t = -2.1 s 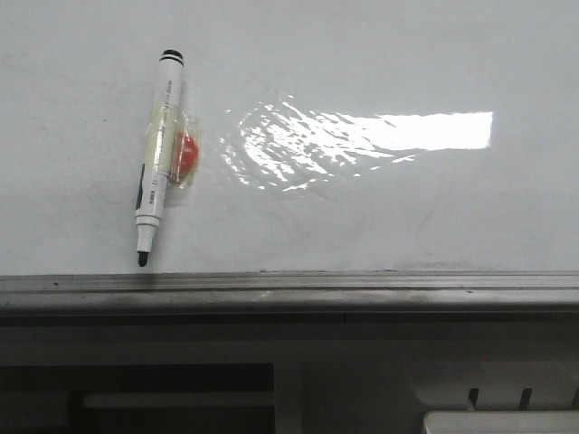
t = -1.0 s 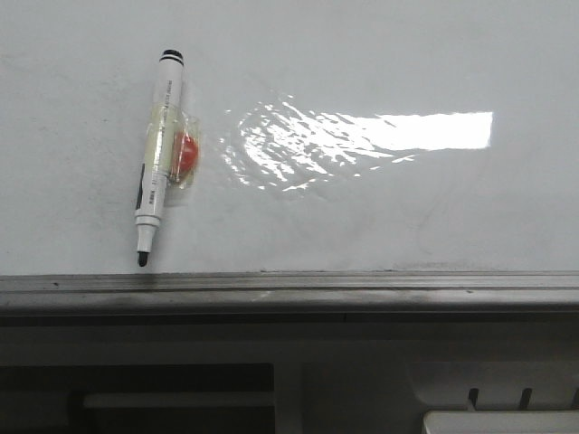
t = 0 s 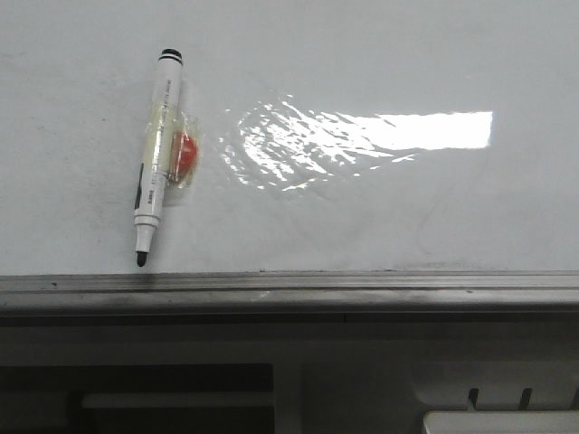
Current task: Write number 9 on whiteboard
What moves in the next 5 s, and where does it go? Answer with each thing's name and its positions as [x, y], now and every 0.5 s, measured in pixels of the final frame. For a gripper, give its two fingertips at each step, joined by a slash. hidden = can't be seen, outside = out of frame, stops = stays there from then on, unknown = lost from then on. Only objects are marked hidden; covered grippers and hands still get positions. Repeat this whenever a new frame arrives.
white marker with taped red magnet: [159, 154] [159, 154] [159, 154] [159, 154] [159, 154] [159, 154] [159, 154] [167, 154] [185, 155] [190, 153] [191, 150]
left gripper: outside outside outside outside [57, 87]/[24, 104] [98, 121]/[51, 139] [146, 154]/[107, 165] [178, 180]/[152, 184] [186, 197]/[169, 196] [183, 203]/[168, 194] [176, 208]/[162, 187]

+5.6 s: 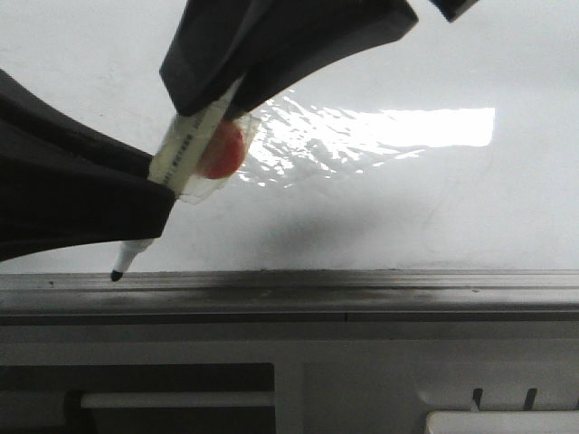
white marker with taped red magnet: [192, 147] [216, 98] hidden [251, 7] [286, 12] [282, 33] [236, 59] [184, 54] [150, 60] [98, 80] [83, 116]
left gripper: [168, 213]/[156, 179] [151, 161]/[133, 118] outside outside outside outside outside [164, 146]/[140, 119] [141, 147]/[118, 134] [105, 143]/[82, 152] [105, 167]/[74, 185]
right gripper: [178, 98]/[228, 107] [205, 54]/[253, 66] outside outside outside outside [240, 6]/[280, 15] [191, 0]/[235, 8] [217, 9]/[250, 10] [260, 23]/[272, 12] [262, 25]/[275, 14]

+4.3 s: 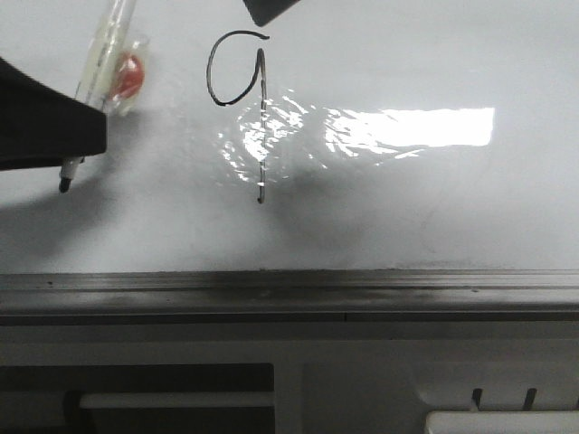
white marker with taped red magnet: [104, 65] [89, 101] [83, 117] stops
left gripper: [105, 133]/[85, 138] [105, 157]/[77, 172] [108, 133]/[71, 161] [112, 88]/[68, 128] outside outside outside outside outside outside outside
right gripper: [259, 22]/[271, 11] [261, 24]/[274, 13] [256, 18]/[268, 9] [248, 8]/[259, 2] outside outside outside outside outside outside outside

